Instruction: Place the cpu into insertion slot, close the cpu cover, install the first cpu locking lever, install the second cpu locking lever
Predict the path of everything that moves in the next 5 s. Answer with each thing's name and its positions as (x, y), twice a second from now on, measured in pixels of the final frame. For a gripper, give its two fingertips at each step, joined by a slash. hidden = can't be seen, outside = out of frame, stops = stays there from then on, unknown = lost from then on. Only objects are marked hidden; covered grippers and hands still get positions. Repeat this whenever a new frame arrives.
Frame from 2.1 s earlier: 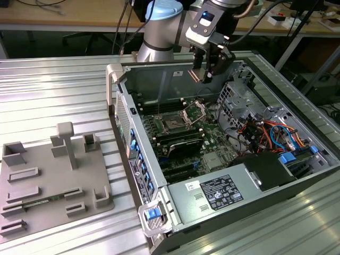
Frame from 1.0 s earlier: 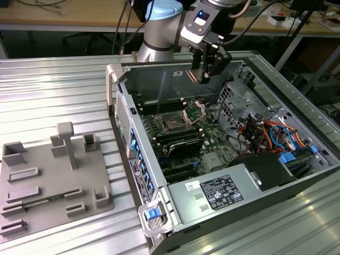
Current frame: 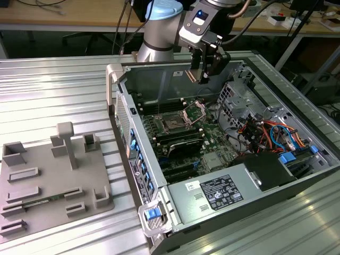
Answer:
square CPU chip: (196, 75) (196, 75) (196, 76) (195, 76) (195, 78) (194, 80) (193, 81) (193, 83) (193, 84) stops
gripper: (203, 82)/(194, 70) (203, 82)/(194, 70) (202, 82)/(194, 70) (202, 83)/(194, 71) (201, 85)/(193, 73) (200, 87)/(193, 75) (200, 87)/(192, 76) (199, 89)/(192, 77) (199, 90)/(192, 78) stops

